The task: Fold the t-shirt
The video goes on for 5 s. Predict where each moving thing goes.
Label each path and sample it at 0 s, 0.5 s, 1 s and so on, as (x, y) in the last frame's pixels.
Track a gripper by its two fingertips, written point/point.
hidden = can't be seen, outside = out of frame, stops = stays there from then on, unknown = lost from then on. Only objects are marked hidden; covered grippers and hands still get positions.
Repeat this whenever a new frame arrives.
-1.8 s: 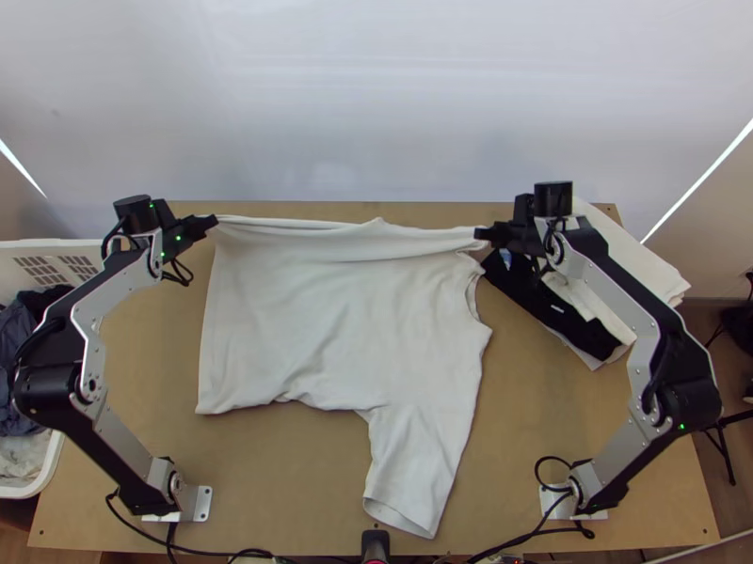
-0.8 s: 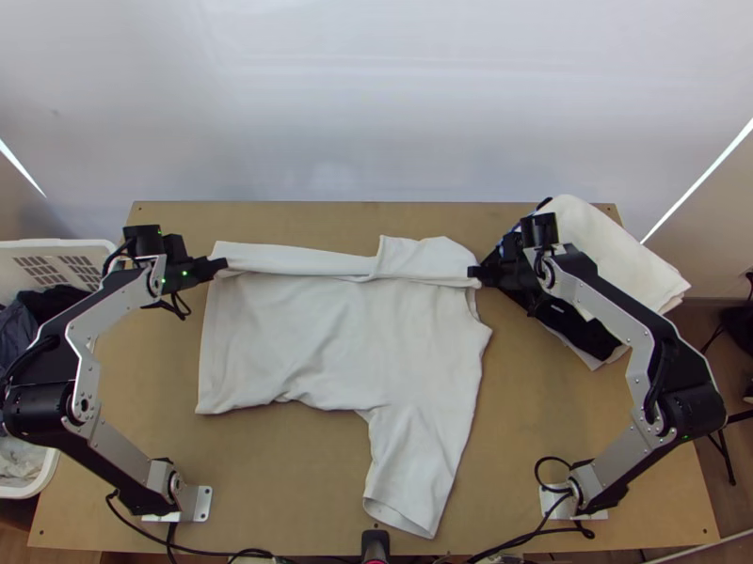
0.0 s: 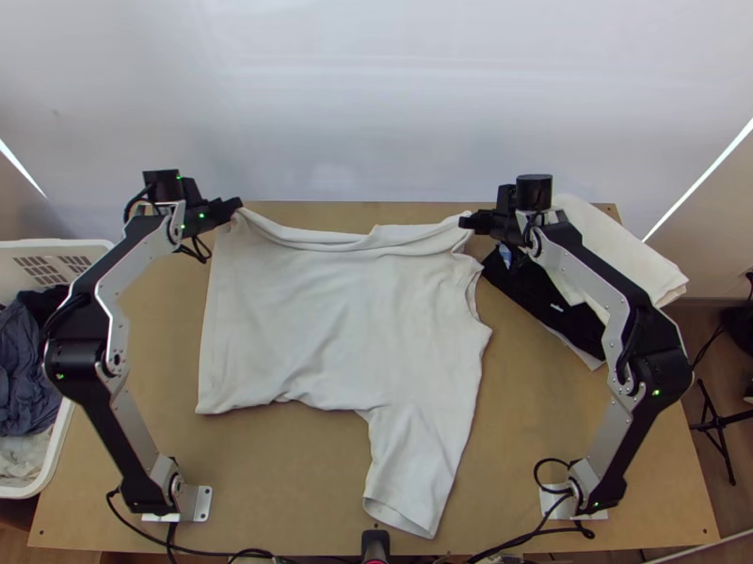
robot's left gripper: (236, 210)/(236, 210) (240, 213)/(240, 213) (212, 202)/(239, 188) (191, 226)/(224, 215) (197, 269)/(233, 263) (193, 280)/(231, 274) (193, 285)/(231, 278) (185, 285)/(224, 278) (187, 343)/(227, 338) (177, 415)/(219, 418) (186, 409)/(225, 419)
robot's right gripper: (471, 216)/(471, 216) (468, 207)/(469, 207) (454, 210)/(490, 205) (462, 278)/(502, 280) (461, 356)/(500, 370) (453, 401)/(489, 412) (449, 424)/(479, 431) (448, 428)/(464, 430) (462, 412)/(463, 412) stops

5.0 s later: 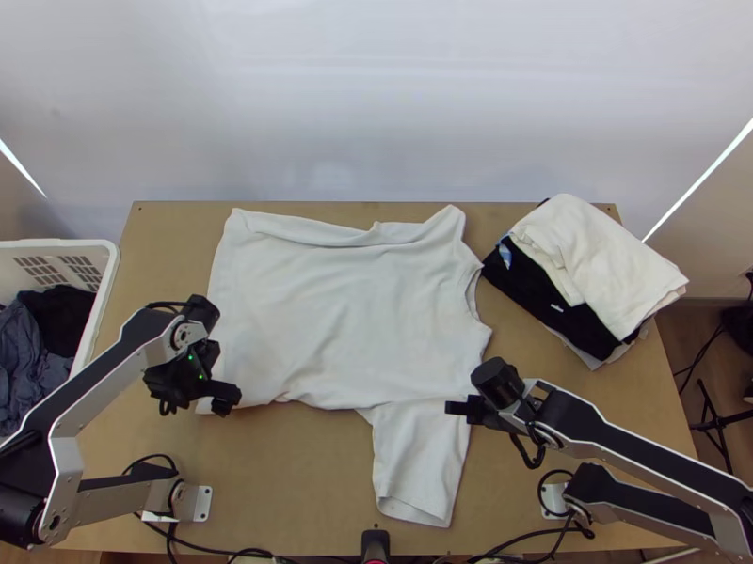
white t-shirt: (351, 333) (352, 331) (352, 314) (345, 255) (338, 197) (367, 227) (343, 324) (330, 309) (331, 247) (338, 240) (354, 315)
robot's left gripper: (186, 409)/(225, 419) (210, 403)/(210, 403) (194, 347)/(194, 347) (181, 239)/(181, 239) (70, 101)/(70, 101) outside outside (70, 256)/(70, 256) (85, 174)/(85, 174) outside outside
robot's right gripper: (464, 408)/(464, 408) (465, 404)/(466, 404) (467, 359)/(467, 359) (491, 241)/(491, 241) (565, 138)/(565, 138) outside outside (532, 246)/(532, 246) (495, 180)/(495, 180) (696, 92)/(696, 93) outside

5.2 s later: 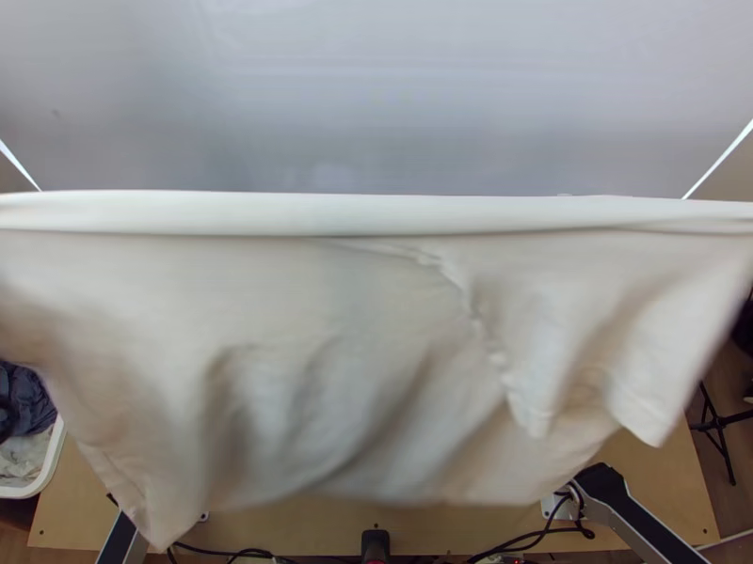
white t-shirt: (360, 345) (345, 362) (337, 365) (337, 349) (337, 333) (336, 335) (336, 340) (335, 346) stops
robot's left gripper: outside (114, 274)/(114, 274) (157, 243)/(157, 243) (188, 209)/(188, 209) (203, 209)/(203, 209) (205, 217)/(205, 217) (205, 240)/(205, 240) (203, 259)/(203, 259) (209, 286)/(209, 285) (167, 268)/(202, 258) (165, 287)/(202, 279)
robot's right gripper: outside (540, 257)/(540, 257) (474, 256)/(474, 256) (473, 208)/(474, 208) (461, 221)/(461, 221) (457, 225)/(457, 225) (456, 246)/(456, 246) (460, 270)/(460, 270) (454, 288)/(462, 291) (441, 313)/(472, 324) (449, 413)/(492, 424)

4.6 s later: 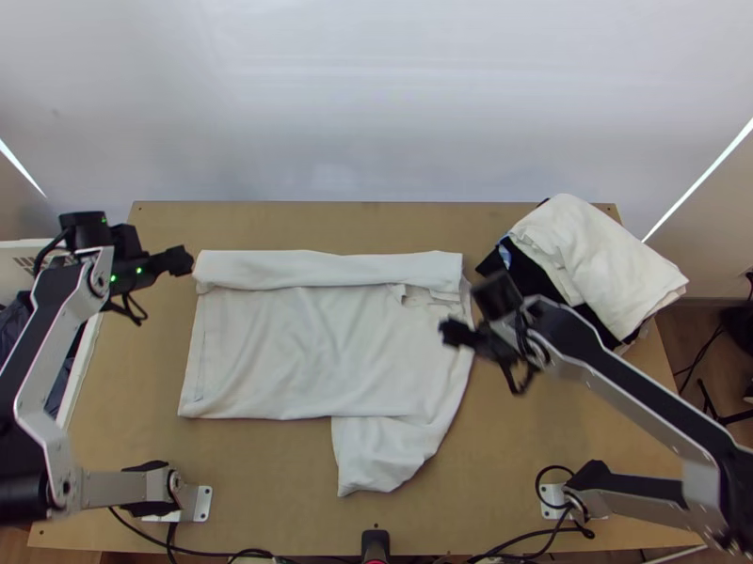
white t-shirt: (334, 348) (334, 348) (334, 348) (334, 348) (334, 348) (334, 348) (335, 348) (335, 348) (335, 348) (337, 345) (338, 329)
robot's left gripper: (162, 270)/(198, 261) (167, 290)/(205, 281) (172, 297)/(211, 289) (173, 293)/(212, 285) (171, 312)/(211, 307) (158, 394)/(197, 404) (173, 409)/(187, 415) (182, 411)/(199, 418) (197, 413)/(199, 413) (198, 389)/(198, 389) (190, 335)/(190, 335)
robot's right gripper: (444, 338)/(476, 350) (445, 419)/(488, 429) (415, 452)/(455, 452) (396, 461)/(425, 460) (411, 455)/(416, 455) (420, 447)/(420, 447) (420, 447)/(421, 446) (420, 446)/(420, 446) (419, 444)/(419, 444) (416, 423)/(416, 423) (421, 371)/(421, 371)

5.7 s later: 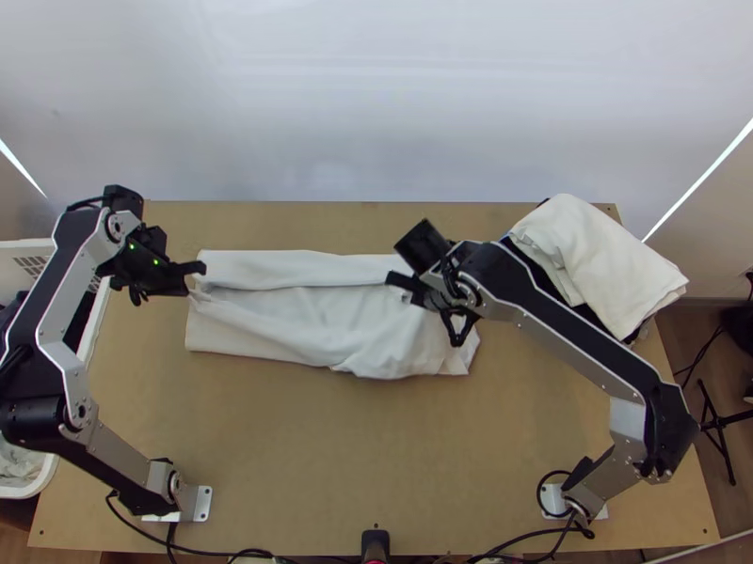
robot's left gripper: (189, 295)/(189, 295) (189, 275)/(189, 275) (190, 258)/(190, 258) (194, 251)/(194, 251) (198, 254)/(198, 254) (191, 254)/(191, 254) (195, 256)/(214, 249) (168, 250)/(201, 235) (176, 276)/(200, 262) (185, 293)/(205, 280) (197, 298)/(220, 289)
robot's right gripper: (425, 298)/(425, 298) (438, 274)/(438, 274) (440, 260)/(440, 260) (434, 248)/(434, 248) (432, 245)/(432, 245) (432, 247)/(432, 247) (429, 246)/(435, 249) (430, 201)/(467, 225) (429, 214)/(469, 237) (428, 217)/(469, 240) (435, 210)/(476, 234)

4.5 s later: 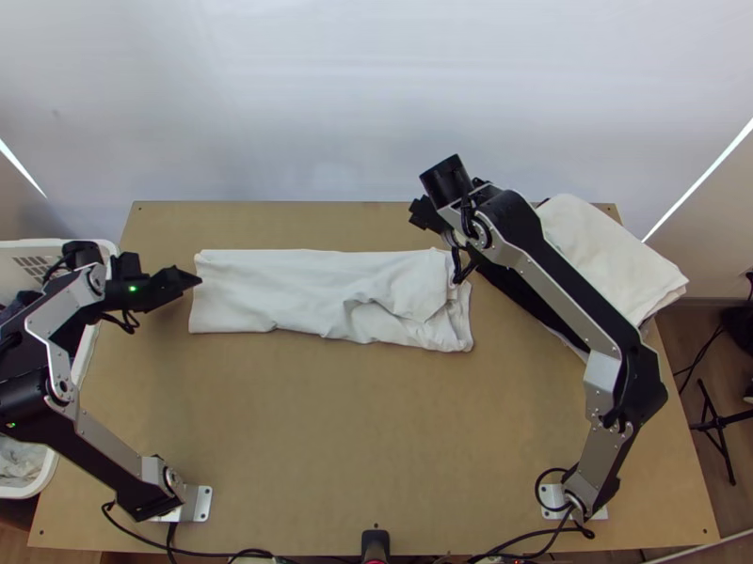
white t-shirt: (332, 296) (332, 296) (332, 296) (317, 293) (268, 288) (301, 287) (322, 295) stops
robot's left gripper: (185, 293)/(205, 280) (197, 298)/(220, 289) (229, 300)/(251, 293) (200, 283)/(201, 283) (176, 264)/(177, 264) (272, 260)/(273, 260) (341, 293)/(355, 299) (374, 232)/(407, 239) (280, 210)/(314, 207) (253, 208)/(289, 203) (246, 205)/(283, 200)
robot's right gripper: (428, 217)/(469, 240) (435, 210)/(476, 234) (441, 207)/(481, 232) (464, 202)/(504, 229) (473, 206)/(512, 235) (513, 197)/(551, 230) (547, 196)/(583, 233) (515, 211)/(552, 246) (418, 269)/(448, 303) (394, 283)/(424, 306) (387, 293)/(418, 308)

